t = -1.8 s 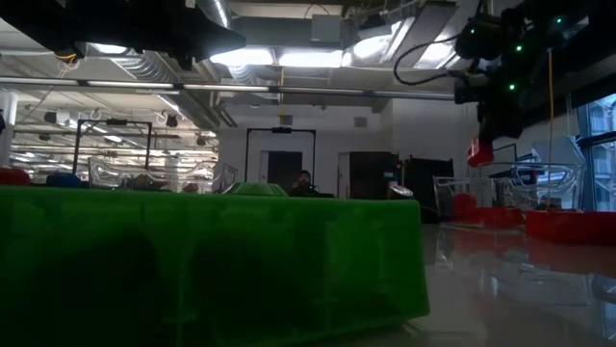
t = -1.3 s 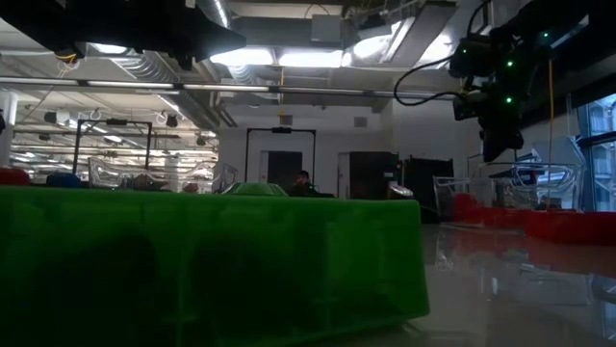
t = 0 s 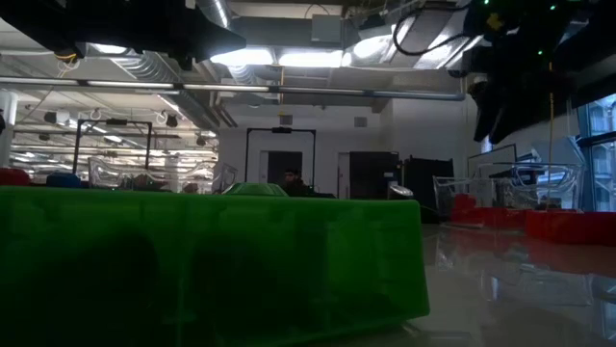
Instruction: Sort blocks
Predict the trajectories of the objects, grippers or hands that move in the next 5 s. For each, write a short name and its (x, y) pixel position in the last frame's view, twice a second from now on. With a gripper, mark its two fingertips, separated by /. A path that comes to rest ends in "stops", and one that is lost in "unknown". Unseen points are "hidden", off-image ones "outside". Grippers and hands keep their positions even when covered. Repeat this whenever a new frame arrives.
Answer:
red flower-shaped block: (549, 225) (549, 225) (549, 225) (546, 225) (540, 225) (531, 212) (498, 202) (460, 222) stops
robot's right gripper: (493, 143)/(478, 141) (530, 147)/(502, 148) (564, 196)/(531, 190) (574, 218)/(539, 210) (565, 236)/(532, 226) (554, 225)/(530, 218) (513, 172)/(495, 167) (474, 142)/(465, 139) (490, 194)/(459, 185) (483, 222)/(448, 212) (480, 224)/(453, 215)

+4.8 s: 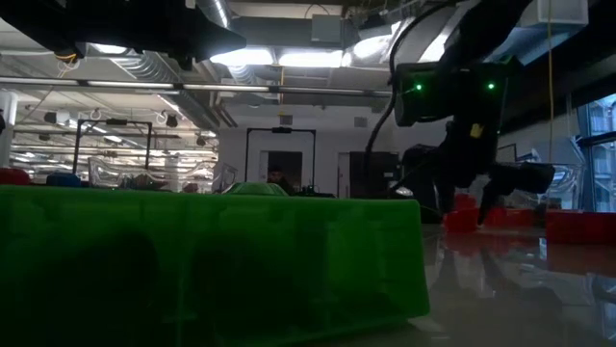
red flower-shaped block: (461, 221) (463, 220) (464, 219) (466, 214) (462, 191) (460, 157) (474, 138) (496, 161) (492, 212) stops
robot's right gripper: (479, 224)/(450, 215) (483, 228)/(456, 219) (470, 222)/(463, 220) (468, 220)/(463, 218) (448, 192)/(447, 191) (443, 152)/(442, 152) (469, 132)/(468, 131) (491, 152)/(489, 150) (507, 160)/(497, 151) (501, 162)/(486, 155) (506, 152)/(483, 151)

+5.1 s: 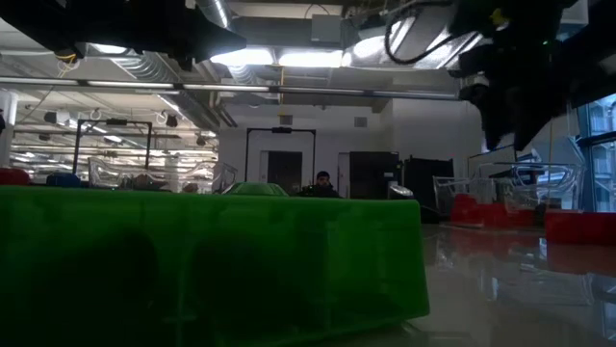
red rounded block: (570, 227) (570, 227) (570, 227) (566, 228) (563, 226) (536, 198) (503, 163) (488, 155) (483, 160) (494, 187) (531, 209)
robot's right gripper: (520, 150)/(493, 150) (589, 165)/(541, 166) (597, 214)/(544, 206) (586, 241)/(533, 227) (578, 243)/(547, 236) (550, 212)/(523, 205) (515, 174)/(495, 168) (489, 160)/(479, 156) (487, 165)/(481, 161) stops

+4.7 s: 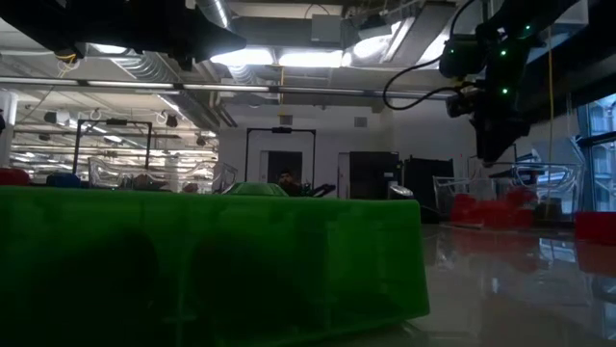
red rounded block: (521, 200) (537, 216) stops
red rectangular block: (601, 227) (601, 227) (601, 227) (601, 227) (601, 227) (599, 227) (598, 227) (595, 227) (592, 227) stops
robot's right gripper: (488, 167)/(482, 158) (485, 163)/(475, 153) (499, 152)/(477, 149) (547, 137)/(507, 142) outside/(561, 162) outside/(606, 204) outside/(600, 222) outside/(587, 214) outside/(572, 210) outside/(576, 210) outside/(575, 231)

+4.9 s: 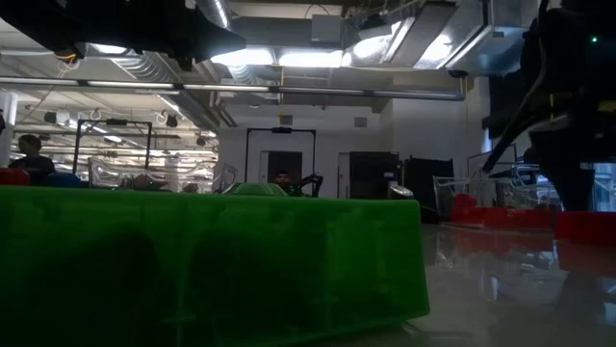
red rectangular block: (588, 227) (588, 227) (586, 227) (571, 203) (536, 156) (506, 141) (494, 146) (487, 148) (469, 205) stops
robot's right gripper: outside/(580, 229) outside/(570, 233) outside/(574, 235) (614, 226)/(557, 213) (565, 167)/(523, 156) (527, 153)/(498, 143) (520, 157)/(498, 147) (503, 159)/(490, 146) (503, 160)/(489, 146) (430, 152)/(427, 144) (377, 178)/(379, 170)

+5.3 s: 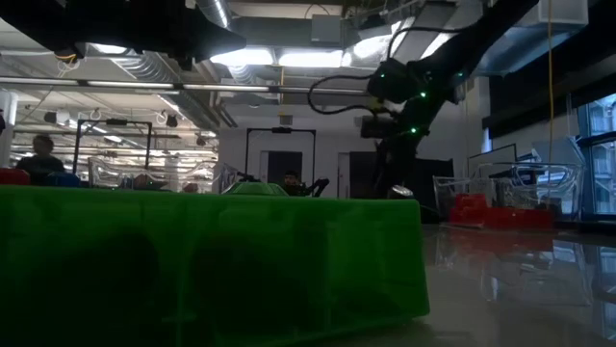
red polygonal block: hidden hidden hidden hidden hidden hidden hidden (417, 120) (443, 139) (469, 159) (480, 167)
robot's right gripper: (376, 194)/(373, 181) (377, 203)/(366, 189) (384, 213)/(372, 202) (381, 225)/(372, 218) (378, 225)/(373, 220) (384, 212)/(379, 208) (402, 156)/(397, 152) (443, 124)/(438, 121) (495, 160)/(491, 157) (502, 172)/(498, 168) (508, 174)/(499, 166)

